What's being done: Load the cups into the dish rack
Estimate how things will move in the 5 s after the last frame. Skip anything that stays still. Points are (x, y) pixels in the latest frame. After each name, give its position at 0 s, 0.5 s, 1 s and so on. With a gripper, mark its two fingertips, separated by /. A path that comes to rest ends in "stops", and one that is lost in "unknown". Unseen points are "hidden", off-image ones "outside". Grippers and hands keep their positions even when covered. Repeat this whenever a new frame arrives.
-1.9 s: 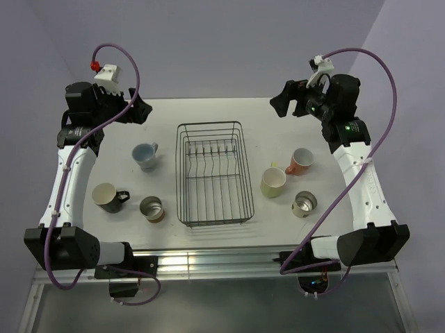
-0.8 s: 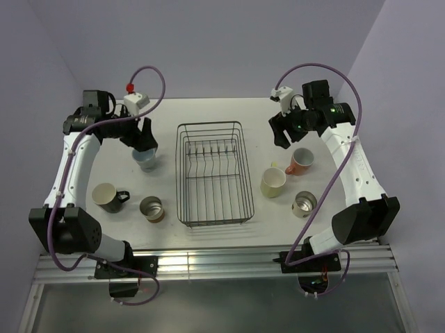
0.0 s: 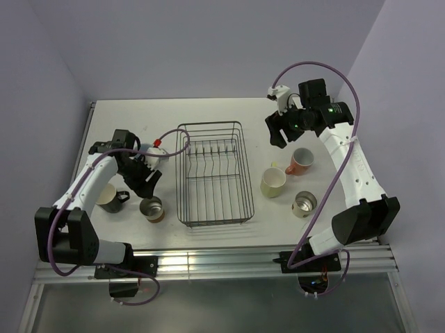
cream steel cup with brown band: (152, 209) (152, 209) (153, 203) (141, 139) (176, 121) (193, 133) (194, 140) (193, 143) stops
robot's left gripper: (143, 187)/(152, 197) (146, 197)/(153, 204) (148, 195)/(149, 196) (129, 133)/(130, 133) (161, 116)/(162, 117) (188, 138)/(188, 138) (188, 145)/(189, 145) (186, 148)/(187, 148) (187, 148)/(187, 148) (189, 149)/(190, 149) (190, 149)/(191, 149)
robot's right gripper: (271, 143)/(284, 131) (270, 142)/(283, 130) (269, 138)/(283, 127) (258, 108)/(278, 98) (237, 102)/(250, 105) (211, 108)/(219, 111) (204, 125)/(208, 123) (206, 128)/(203, 126) (199, 134)/(201, 132) (197, 137)/(200, 135) (197, 137)/(199, 135)

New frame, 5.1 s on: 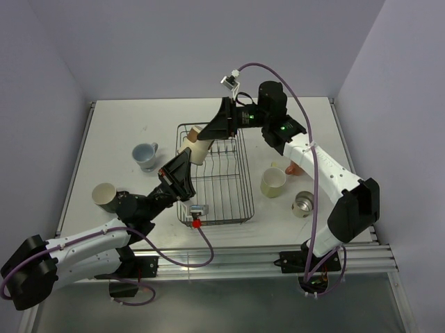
cream steel cup with brown band: (195, 145) (197, 140) (200, 127) (214, 123) (214, 124) (202, 126) (199, 130) (197, 132) stops
robot's left gripper: (190, 149)/(191, 149) (189, 149)/(190, 149) (170, 148)/(178, 152) (125, 125)/(150, 141) (113, 137)/(141, 137) (115, 139)/(136, 132) stops
robot's right gripper: (197, 137)/(199, 136) (196, 138)/(198, 137) (197, 126)/(203, 123) (208, 116)/(223, 109) (205, 117)/(221, 111) (193, 123)/(209, 116) (187, 127)/(203, 120) (187, 128)/(203, 121) stops

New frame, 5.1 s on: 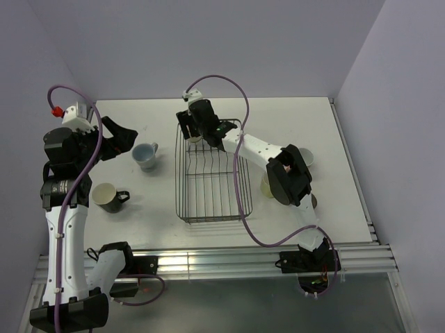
cream steel cup with brown band: (194, 133) (196, 135) (199, 138) stops
robot's left gripper: (114, 139)/(135, 131) (115, 140)/(136, 133) (115, 141)/(136, 133) (115, 141)/(136, 133) (115, 141)/(136, 133) (116, 142)/(137, 134) (120, 140)/(141, 134) (151, 139)/(172, 143) (158, 141)/(178, 148) (163, 143)/(181, 150) (164, 143)/(181, 150)
robot's right gripper: (184, 130)/(200, 123) (185, 132)/(201, 125) (191, 139)/(206, 132) (191, 141)/(206, 134) (190, 141)/(205, 134) (188, 145)/(207, 136) (196, 127)/(217, 118) (287, 142)/(309, 132) (307, 196)/(324, 186) (307, 197)/(321, 191) (311, 202)/(313, 201)

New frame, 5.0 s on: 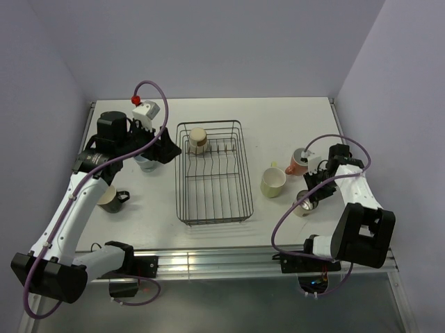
cream steel cup with brown band: (305, 203) (326, 178) (309, 125) (275, 108) (240, 117) (216, 135) (212, 137) (207, 141) (206, 142) (206, 142) (205, 135)
robot's left gripper: (164, 143)/(181, 150) (164, 143)/(182, 150) (174, 131)/(188, 136) (185, 129)/(192, 130) (196, 125)/(201, 127) (202, 121)/(207, 126) (190, 119)/(195, 117) (199, 130)/(202, 126) (199, 135)/(204, 130) stops
robot's right gripper: (310, 201)/(313, 200) (334, 177)/(335, 176) (315, 118)/(317, 117) (293, 93)/(294, 93) (245, 114)/(246, 114) (221, 132)/(222, 132) (218, 135)/(219, 134) (215, 137)/(215, 136) (212, 138)/(213, 138) stops

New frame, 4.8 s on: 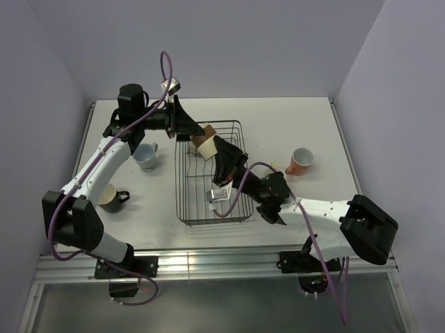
cream steel cup with brown band: (206, 142) (203, 121) (201, 100) (220, 122) (223, 130) (222, 131) (222, 133) (221, 136) (220, 138) stops
robot's left gripper: (204, 138)/(204, 132) (182, 99)/(183, 95) (187, 89)/(200, 93) (213, 110)/(229, 118) (215, 120)/(231, 128) (217, 120)/(232, 129) (218, 124)/(233, 132) (218, 126)/(233, 134) (214, 132)/(229, 138) stops
robot's right gripper: (212, 138)/(213, 137) (210, 146)/(222, 135) (255, 120)/(281, 106) (282, 148)/(307, 138) (276, 154)/(300, 147) (273, 153)/(297, 147) (271, 153)/(295, 146) (270, 153)/(293, 147) stops

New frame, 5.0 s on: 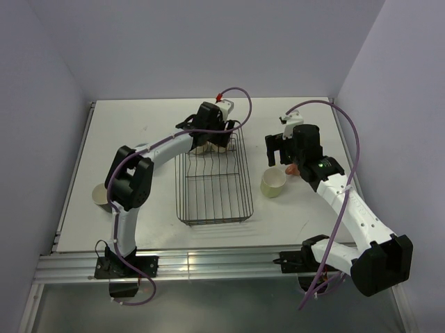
yellow-green mug: (273, 181) (273, 181) (273, 181) (273, 181) (273, 181) (273, 182) (272, 180) (270, 167) (261, 142) (243, 145) (231, 158)
robot's left gripper: (215, 134)/(229, 141) (213, 130)/(231, 139) (206, 103)/(225, 116) (196, 127)/(212, 136) (194, 126)/(211, 134) (192, 126)/(210, 133) (185, 128)/(201, 134) (189, 131)/(203, 135) (202, 131)/(205, 130) (201, 145)/(206, 147) (209, 157)/(211, 160)
robot's right gripper: (268, 153)/(292, 147) (268, 153)/(292, 147) (269, 161)/(290, 150) (275, 174)/(291, 167) (277, 182)/(291, 178) (277, 185)/(287, 183) (280, 184)/(281, 184) (284, 151)/(286, 150) (274, 129)/(276, 128) (253, 141)/(255, 140) (240, 156)/(241, 156)

